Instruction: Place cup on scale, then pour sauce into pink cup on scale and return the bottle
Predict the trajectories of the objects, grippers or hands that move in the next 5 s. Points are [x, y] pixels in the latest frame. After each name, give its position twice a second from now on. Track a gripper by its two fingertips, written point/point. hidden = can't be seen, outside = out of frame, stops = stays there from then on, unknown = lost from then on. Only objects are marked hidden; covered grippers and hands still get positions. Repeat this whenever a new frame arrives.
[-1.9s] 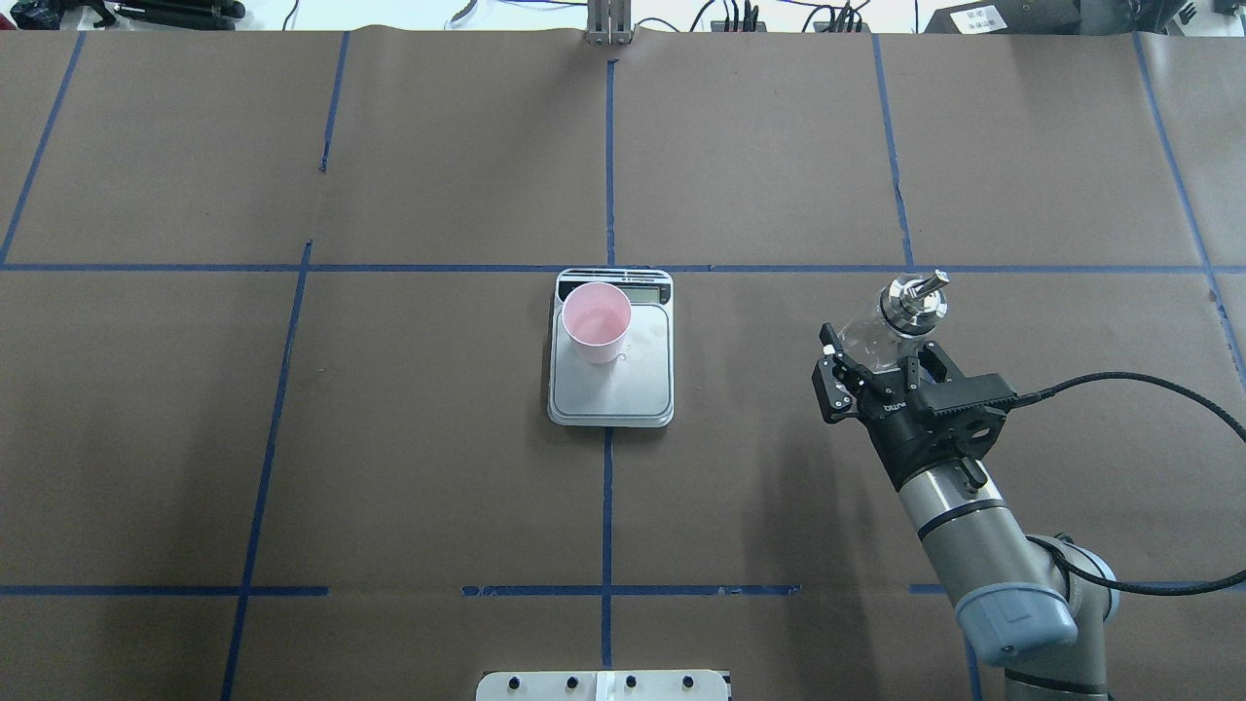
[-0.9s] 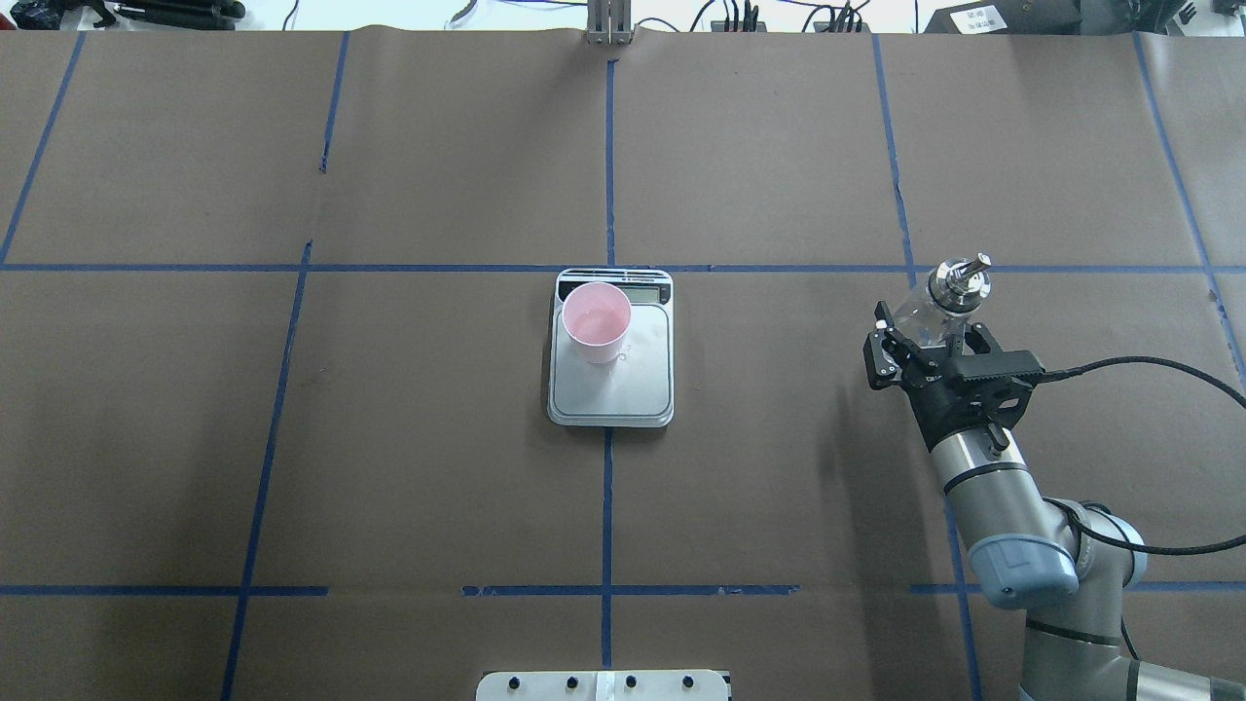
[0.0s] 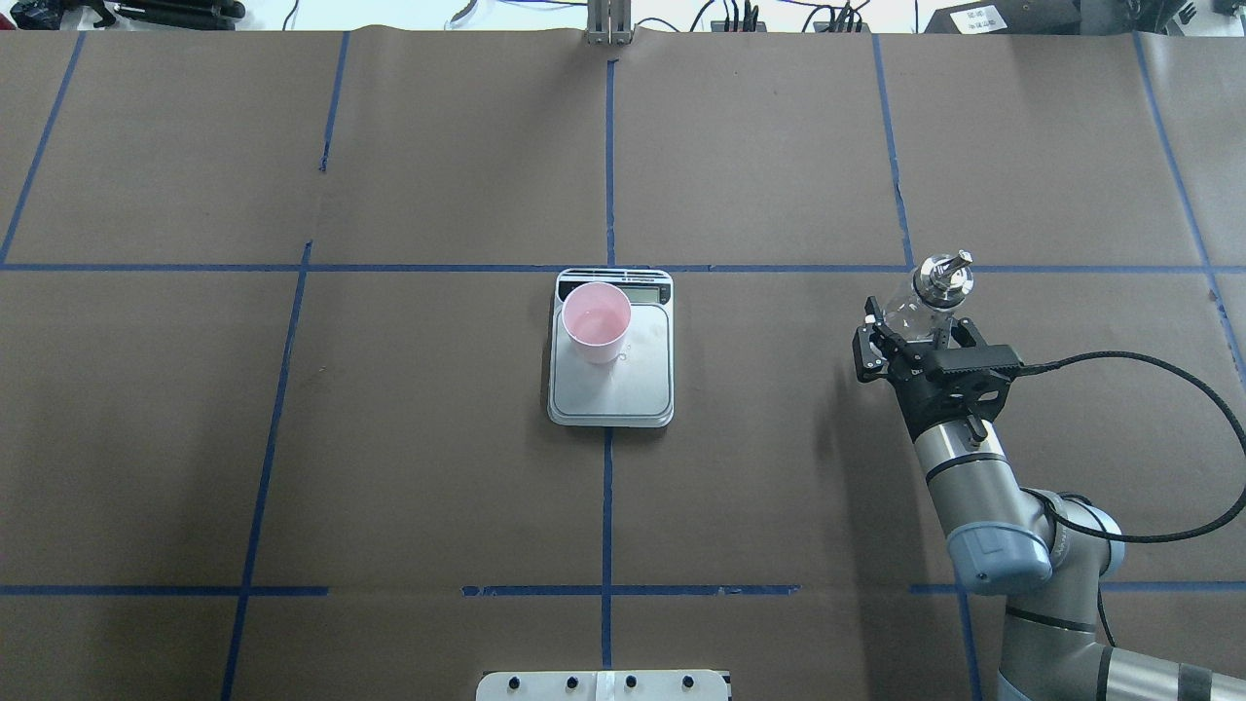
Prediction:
clear glass bottle with metal spout: [917, 312] [919, 313] [920, 316] [921, 319] [920, 320] [919, 322] [919, 325] [918, 326] [913, 329] [915, 339] [919, 341]
black two-finger gripper: [872, 302]/[934, 302] [874, 302]/[936, 304] [877, 304]/[937, 305] [880, 307]/[938, 307] [879, 309]/[938, 309] [877, 311]/[940, 310] [870, 315]/[950, 313] [867, 315]/[949, 315] [860, 327]/[944, 327] [877, 378]/[959, 369] [905, 411]/[987, 397]

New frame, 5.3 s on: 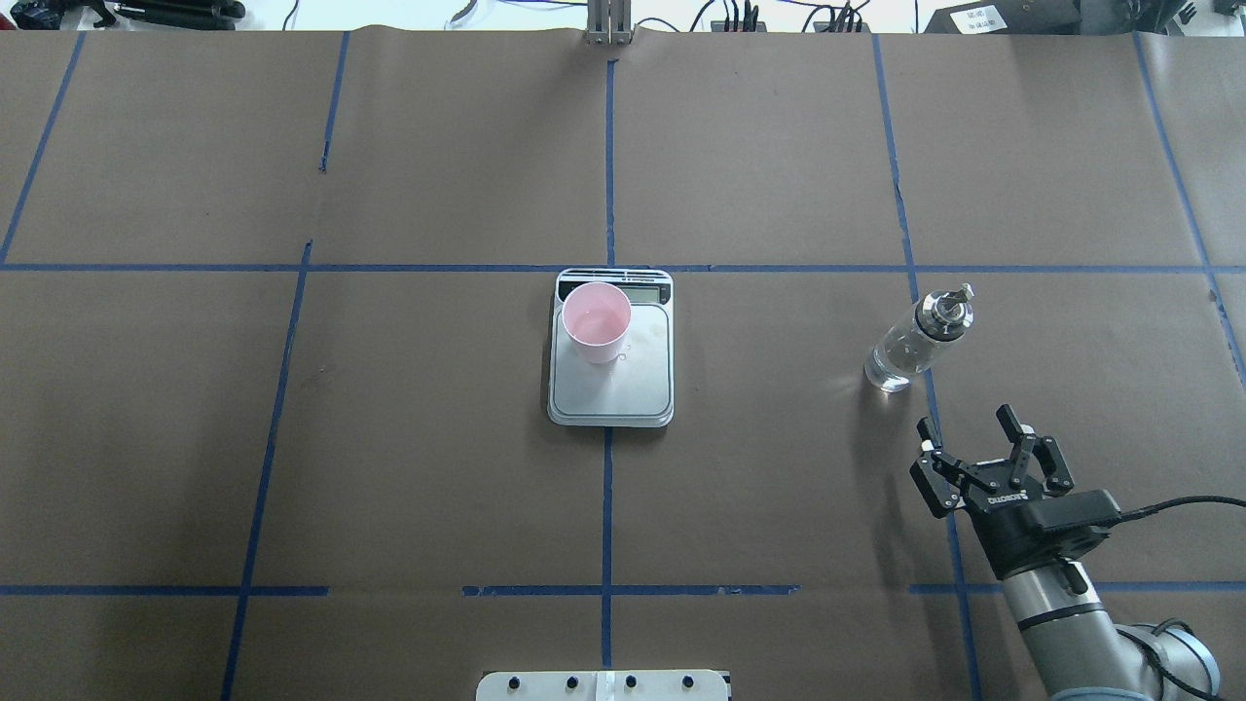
black two-finger gripper: [923, 423]/[1005, 409] [984, 405]/[1063, 387] [1028, 321]/[1106, 304] [1094, 213]/[1147, 201] [1156, 138]/[1172, 132] [1227, 144]/[1242, 136] outside outside outside outside outside

